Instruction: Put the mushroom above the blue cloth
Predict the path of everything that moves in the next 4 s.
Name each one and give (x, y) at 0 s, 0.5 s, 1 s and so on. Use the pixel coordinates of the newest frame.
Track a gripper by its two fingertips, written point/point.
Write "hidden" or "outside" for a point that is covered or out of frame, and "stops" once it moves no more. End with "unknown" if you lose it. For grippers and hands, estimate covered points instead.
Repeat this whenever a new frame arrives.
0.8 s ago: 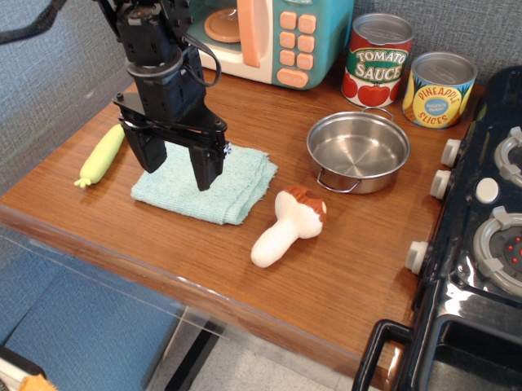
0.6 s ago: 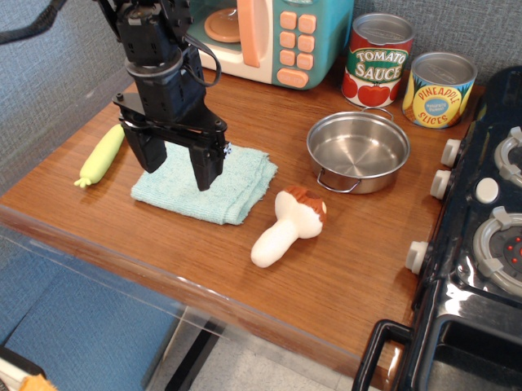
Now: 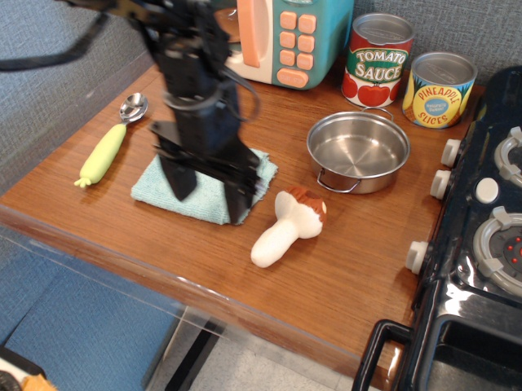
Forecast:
white and brown toy mushroom: (290, 225) (290, 225) (286, 223) (283, 174) (242, 95) (230, 95) (229, 99) (245, 107) (250, 109)
black robot gripper: (183, 199)/(237, 222) (232, 237)/(283, 267) (243, 252)/(279, 273) (245, 209)/(270, 221) (214, 125)/(239, 134) (206, 124)/(229, 130) (204, 124)/(231, 128) (208, 118)/(249, 124) (201, 98)/(252, 106)

